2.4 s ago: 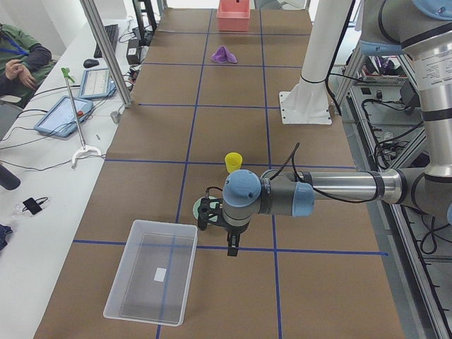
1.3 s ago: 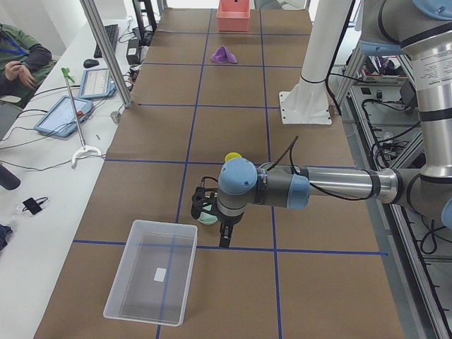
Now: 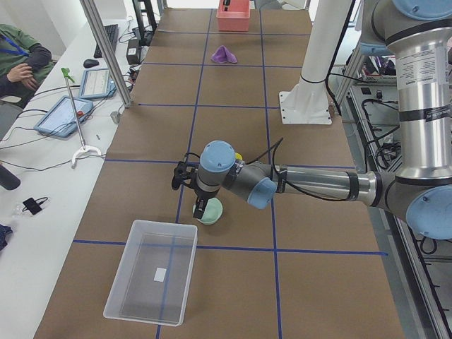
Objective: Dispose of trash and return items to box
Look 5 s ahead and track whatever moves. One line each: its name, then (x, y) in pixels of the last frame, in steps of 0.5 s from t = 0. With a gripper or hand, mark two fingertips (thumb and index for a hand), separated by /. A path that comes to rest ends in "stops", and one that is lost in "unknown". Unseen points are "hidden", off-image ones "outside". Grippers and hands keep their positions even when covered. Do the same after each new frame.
pale green bowl: (208, 210) (208, 210) (208, 210) (207, 209) (205, 204) (203, 199) (192, 199) (177, 202) (164, 223) (155, 264) (146, 305)
human hand on the left: (27, 64)/(32, 69) (27, 65)/(32, 69) (26, 65)/(32, 70) (26, 64)/(31, 70) (24, 59)/(29, 65) (22, 54)/(27, 61) (25, 57)/(31, 63) (30, 63)/(36, 68) stops
human hand on the right: (35, 81)/(36, 88) (34, 82)/(33, 90) (33, 83)/(31, 91) (32, 83)/(29, 91) (30, 78)/(28, 85) (29, 73)/(28, 79) (32, 75)/(30, 81) (35, 79)/(32, 85) (37, 80)/(33, 87) (35, 79)/(31, 86) (33, 78)/(30, 85)
robot's left gripper: (197, 214)/(204, 192) (204, 217)/(208, 196) (207, 219)/(210, 198) (206, 210)/(209, 193) (204, 205)/(206, 195) (204, 191)/(204, 190) (205, 169)/(205, 168) (189, 177)/(189, 176) (152, 216)/(152, 216) (143, 271)/(143, 270) (153, 288)/(153, 287)

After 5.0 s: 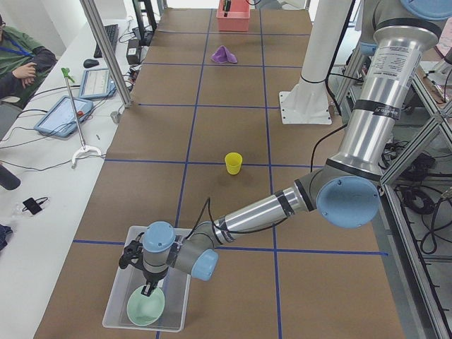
pale green bowl: (145, 306) (149, 296) (150, 292) stops
yellow cup: (233, 163) (233, 163) (233, 163) (233, 163) (233, 163) (233, 163) (233, 163) (233, 159) (217, 173) (186, 205) (163, 231)
robot's left gripper: (153, 288)/(153, 287) (154, 279)/(155, 278) (152, 246)/(160, 228) (178, 191)/(184, 170) (203, 176)/(206, 158) (219, 176)/(223, 159) (230, 179)/(234, 164) (232, 170)/(232, 167) (224, 166)/(224, 165) (194, 199)/(194, 199) (148, 247)/(148, 246)

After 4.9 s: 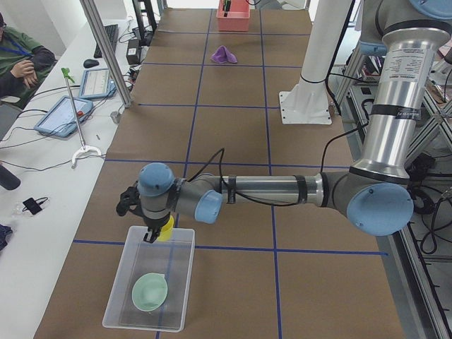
yellow cup: (163, 228) (164, 239) (164, 250) (163, 252) stops
purple cloth: (224, 55) (224, 55) (224, 55) (224, 55) (224, 55) (224, 55) (224, 55) (223, 54) (221, 52) (222, 32) (225, 10)
robot's left gripper: (157, 235)/(157, 235) (147, 261)/(147, 261) (159, 257)/(159, 256) (149, 251)/(158, 234) (172, 226)/(180, 202) (202, 221)/(208, 197) (203, 221)/(209, 197) (203, 221)/(209, 197) (203, 222)/(209, 197) (208, 225)/(213, 200) (219, 232)/(222, 207)
robot's right gripper: (226, 20)/(224, 14) (226, 20)/(224, 15) (226, 20)/(224, 14) (226, 20)/(224, 14) (225, 21)/(224, 16) (223, 36)/(224, 30) (222, 52)/(224, 45) (221, 53)/(222, 49) (221, 48)/(221, 48) (221, 23)/(221, 23) outside

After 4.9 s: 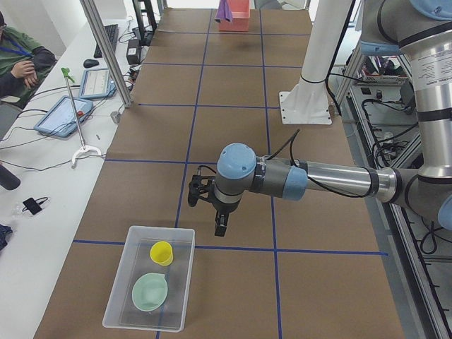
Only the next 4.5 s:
purple cloth: (224, 11) (229, 7) (233, 6) (234, 10) (234, 14) stops
robot's left gripper: (218, 232)/(222, 207) (219, 232)/(223, 207) (219, 233)/(223, 207) (221, 235)/(224, 209) (233, 246)/(234, 220) (238, 248)/(238, 222) (242, 252)/(241, 226) stops
robot's right gripper: (223, 3)/(223, 3) outside outside outside outside (232, 8)/(233, 2) (232, 11)/(232, 5) stops

